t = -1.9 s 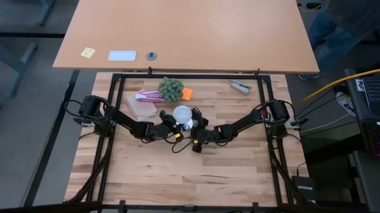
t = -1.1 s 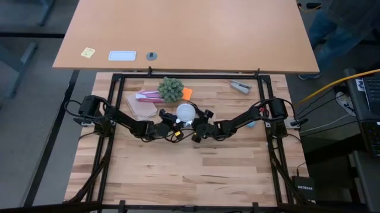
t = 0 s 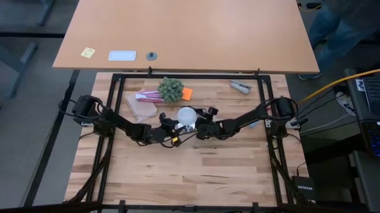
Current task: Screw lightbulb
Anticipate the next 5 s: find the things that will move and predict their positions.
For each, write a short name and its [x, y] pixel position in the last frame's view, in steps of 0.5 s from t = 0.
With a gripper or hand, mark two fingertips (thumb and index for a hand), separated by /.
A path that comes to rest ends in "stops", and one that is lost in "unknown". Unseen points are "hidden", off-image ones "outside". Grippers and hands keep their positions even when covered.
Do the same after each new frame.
robot's left gripper: [183, 122]/[186, 127] [178, 127]/[181, 132] [173, 140]/[174, 146] [168, 152]/[168, 158] [169, 148]/[170, 154] [167, 133]/[168, 140] [145, 125]/[147, 132] [151, 125]/[154, 129] [161, 129]/[164, 133] [177, 133]/[177, 139] [179, 121]/[180, 125]
robot's right gripper: [198, 119]/[201, 114] [205, 128]/[207, 122] [209, 140]/[209, 134] [217, 149]/[216, 142] [215, 150]/[214, 143] [211, 144]/[211, 136] [224, 125]/[226, 118] [212, 133]/[214, 128] [202, 134]/[203, 129] [200, 140]/[201, 134] [200, 140]/[201, 134]

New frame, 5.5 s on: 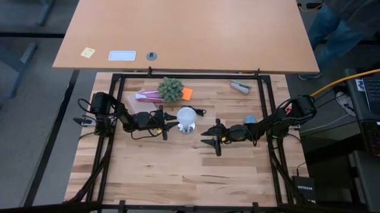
robot's left gripper: [180, 119]/[180, 123] [186, 119]/[187, 126] [189, 117]/[191, 125] [190, 118]/[191, 124] [190, 118]/[191, 124] [190, 119]/[191, 124] [189, 119]/[190, 124] [189, 116]/[190, 122] [188, 115]/[190, 121] [189, 120]/[190, 126] [189, 122]/[190, 127]
robot's right gripper: [201, 140]/[201, 134] [201, 140]/[201, 134] [201, 139]/[201, 134] [202, 125]/[205, 120] [200, 114]/[204, 110] [201, 112]/[205, 109] [202, 122]/[205, 118] [202, 137]/[205, 133] [199, 147]/[202, 143] [204, 119]/[208, 114] [198, 112]/[201, 108]

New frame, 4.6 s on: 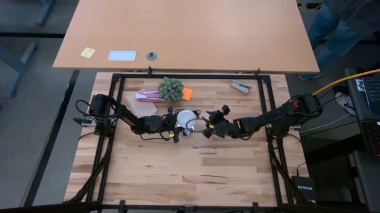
bundled black power cord: [195, 114] [194, 114] [194, 114] [196, 117] [198, 122] [199, 129] [198, 134] stops
robot's right gripper: [203, 117]/[207, 112] [197, 111]/[200, 107] [196, 118]/[199, 114] [196, 123]/[198, 119] [197, 127]/[198, 126] [202, 133]/[203, 132] [203, 147]/[204, 146] [199, 149]/[199, 148] [198, 149]/[200, 147] [199, 144]/[202, 139] [206, 125]/[209, 121]

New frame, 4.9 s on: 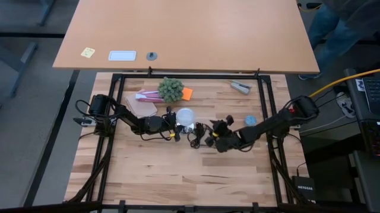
bundled black power cord: [197, 135] [196, 137] [186, 140] [185, 139] [187, 140] [185, 141] [176, 143] [175, 142] [179, 143] stops
robot's right gripper: [207, 124]/[210, 121] [205, 126]/[208, 123] [195, 140]/[198, 137] [190, 142]/[192, 138] [196, 128]/[199, 124] [193, 139]/[196, 135] [178, 147]/[180, 143] [179, 144]/[181, 139] [186, 136]/[188, 132] [193, 125]/[195, 120] [194, 123]/[197, 119]

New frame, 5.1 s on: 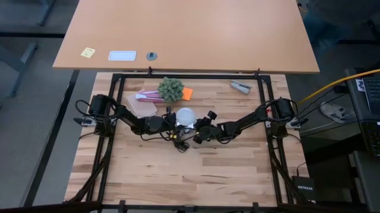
bundled black power cord: [180, 144] [180, 144] [180, 143] [179, 142] [179, 141] [179, 141] [179, 141] [177, 139] [174, 136] [172, 134] [174, 132]
hand on the left: outside outside [269, 8]/[260, 8] [265, 6]/[257, 7] [232, 4]/[225, 7] [203, 3]/[197, 6] outside outside outside outside outside
hand on the right: outside [368, 57]/[369, 60] [349, 54]/[351, 60] [331, 30]/[332, 37] [306, 13]/[309, 20] [288, 9]/[292, 14] [277, 2]/[281, 6] outside outside outside outside
robot's right gripper: [194, 124]/[197, 120] [192, 125]/[195, 121] [191, 129]/[194, 125] [190, 138]/[192, 134] [194, 123]/[197, 119] [195, 116]/[198, 112] [194, 121]/[196, 117] [193, 125]/[195, 121] [188, 139]/[190, 135] [190, 132]/[193, 128] [206, 122]/[209, 117]

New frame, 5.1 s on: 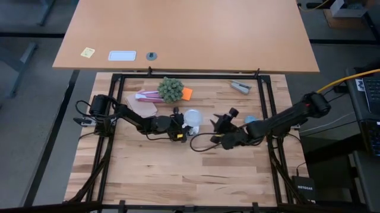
bundled black power cord: [175, 132] [176, 131] [176, 131] [179, 131] [180, 130] [181, 126] [183, 120] [183, 120] stops
robot's right gripper: [210, 120]/[214, 115] [223, 113]/[227, 109] [223, 116]/[227, 114] [214, 117]/[218, 114] [206, 121]/[209, 118] [202, 126]/[205, 123] [200, 133]/[203, 130] [202, 131]/[204, 128] [201, 123]/[204, 120] [200, 127]/[203, 124] [200, 127]/[203, 124]

